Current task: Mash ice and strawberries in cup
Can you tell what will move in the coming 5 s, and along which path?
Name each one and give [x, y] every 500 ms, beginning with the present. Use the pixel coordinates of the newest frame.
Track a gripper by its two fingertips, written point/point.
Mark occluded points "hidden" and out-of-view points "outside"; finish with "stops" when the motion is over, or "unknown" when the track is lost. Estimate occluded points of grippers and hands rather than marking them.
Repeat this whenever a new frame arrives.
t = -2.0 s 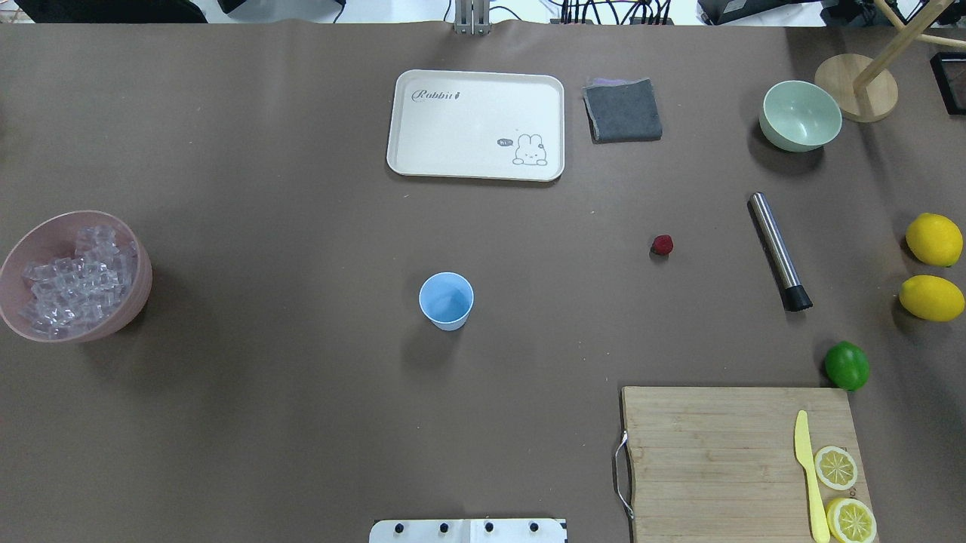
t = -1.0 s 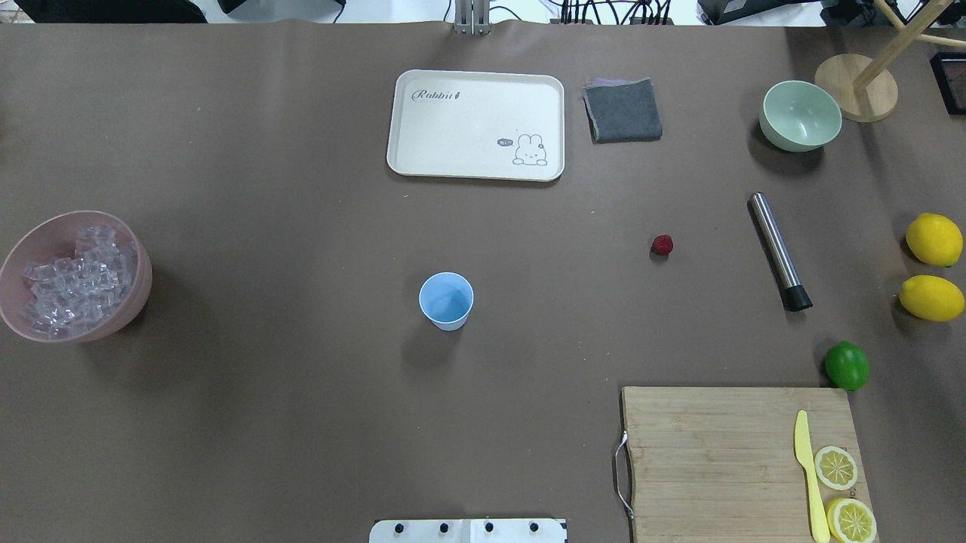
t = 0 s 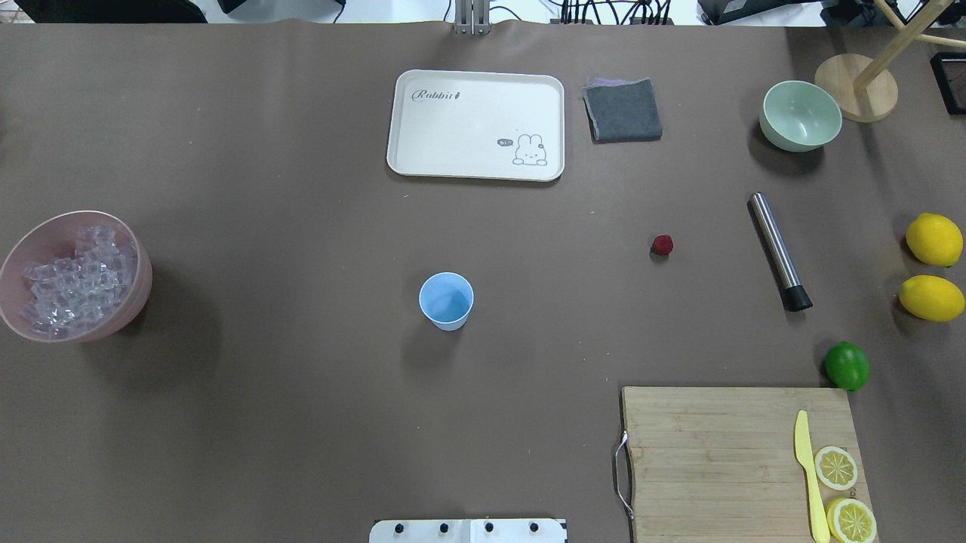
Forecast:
robot's left gripper: outside outside outside outside outside/[35, 212] [40, 223]/[78, 245] [72, 246]/[106, 269] [73, 265]/[104, 289] [83, 268]/[112, 294] [87, 273]/[114, 296] [91, 276]/[112, 294]

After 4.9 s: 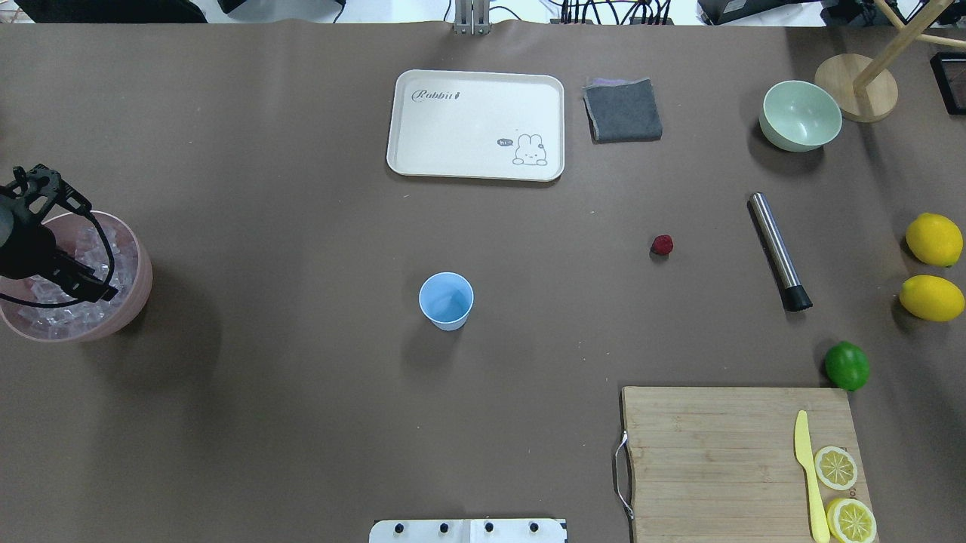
clear ice cube: [103, 293] [100, 293] [92, 285] [81, 265] [82, 240] [137, 175] [210, 157] [296, 168] [369, 203] [400, 237] [431, 272]
robot's left gripper: [91, 275]/[113, 295] [99, 281]/[108, 289] [93, 272]/[102, 279] [79, 252]/[88, 258] [92, 206]/[101, 212] [138, 156]/[148, 161] [204, 134]/[214, 138] [286, 143]/[298, 146] [381, 196]/[394, 198] [437, 250]/[450, 253] [440, 265]/[452, 269]

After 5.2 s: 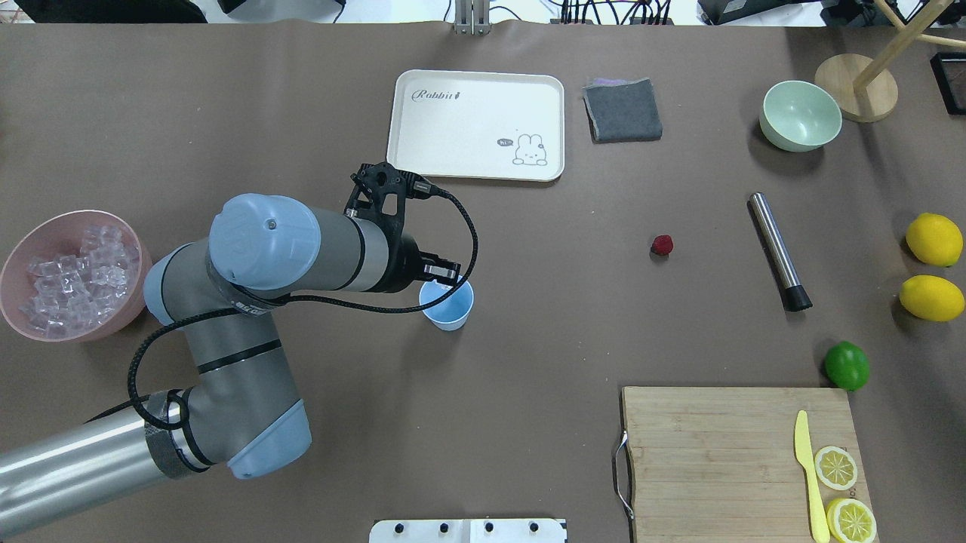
robot's left gripper: [439, 267]/[451, 270] [422, 268]/[454, 277] [387, 232]/[439, 245] [309, 188]/[357, 205] [208, 166]/[247, 193] [128, 166]/[160, 201] [92, 175]/[121, 213] [71, 191]/[97, 230] [76, 198]/[98, 239] [89, 218]/[108, 259] [85, 238]/[102, 277]

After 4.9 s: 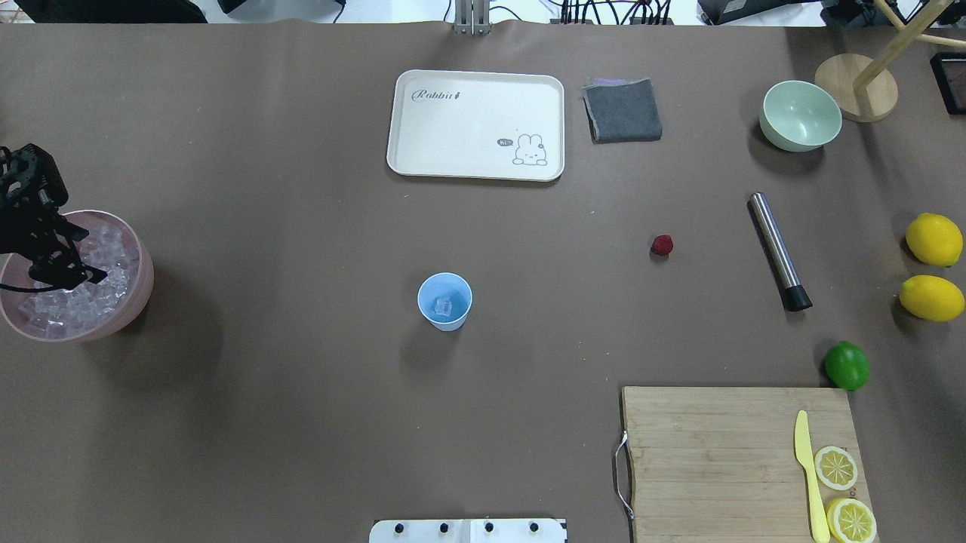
clear ice cube: [112, 268] [112, 268] [112, 268] [112, 268] [112, 268] [111, 248] [110, 222] [118, 193] [158, 162] [199, 156] [284, 194]
robot's left gripper: [86, 237]/[102, 276] [92, 247]/[107, 287] [95, 251]/[109, 287] [101, 256]/[113, 286] [104, 264]/[112, 283] [97, 259]/[102, 271] [76, 231]/[82, 243] [110, 191]/[117, 201] [159, 155]/[167, 163] [233, 146]/[243, 152] [331, 188]/[343, 194]

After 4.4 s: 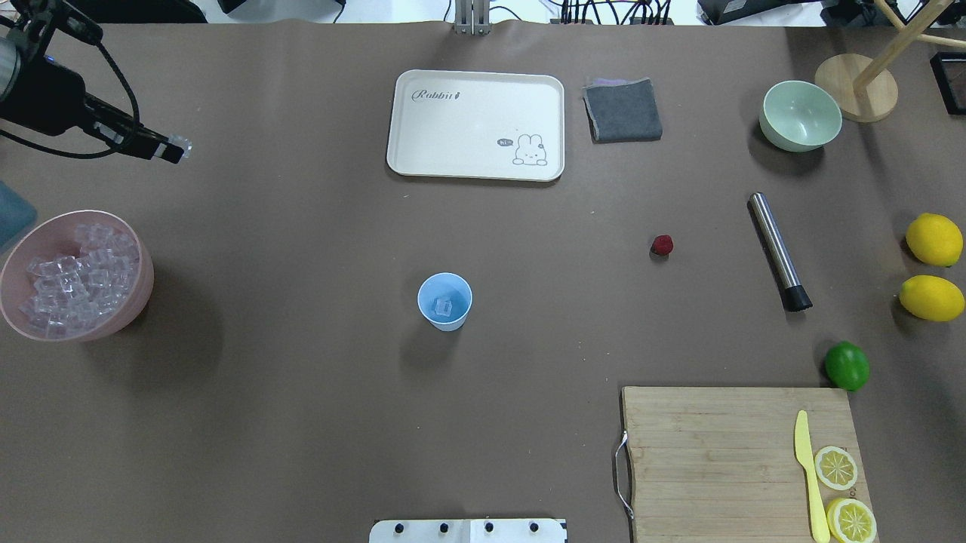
clear ice cube: [180, 148] [264, 185] [348, 222] [433, 260] [441, 269] [441, 276] [442, 281] [446, 290] [450, 298] stops
robot's left gripper: [211, 142]/[220, 149] [312, 178]/[324, 184] [385, 224]/[397, 230] [433, 264]/[446, 271] [433, 270]/[446, 277] [431, 277]/[445, 284] [428, 272]/[452, 284] [383, 228]/[430, 250] [306, 188]/[348, 212] [194, 168]/[225, 201] [115, 185]/[139, 226]

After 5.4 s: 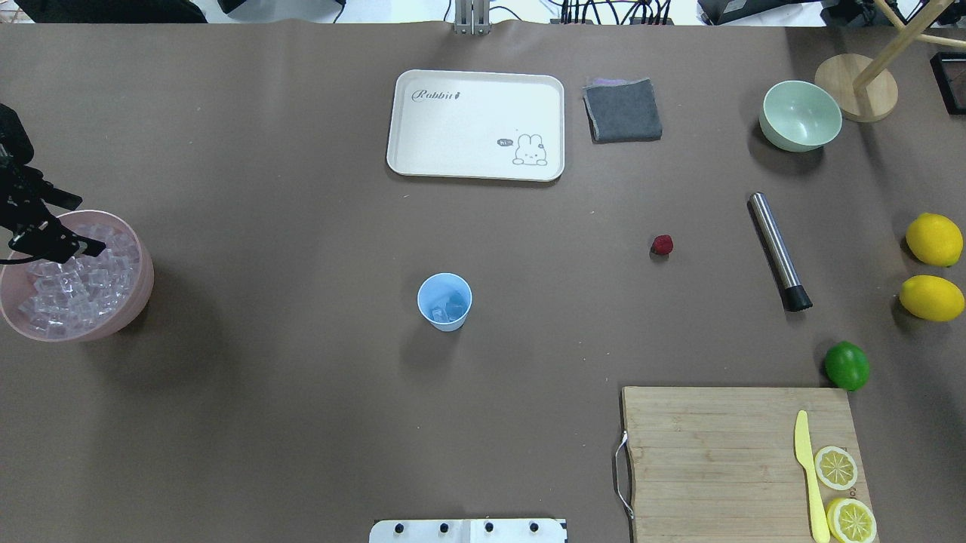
clear ice cube: [103, 297] [103, 297] [103, 297] [103, 297] [103, 297] [104, 297] [95, 285] [99, 240] [143, 184] [209, 161] [316, 203]
robot's left gripper: [81, 205]/[102, 247] [68, 224]/[89, 265] [83, 251]/[101, 289] [86, 269]/[102, 306] [93, 280]/[107, 313] [98, 287]/[108, 311] [95, 286]/[99, 297] [85, 244]/[90, 254] [137, 181]/[143, 190] [204, 160]/[211, 166] [317, 193]/[327, 199]

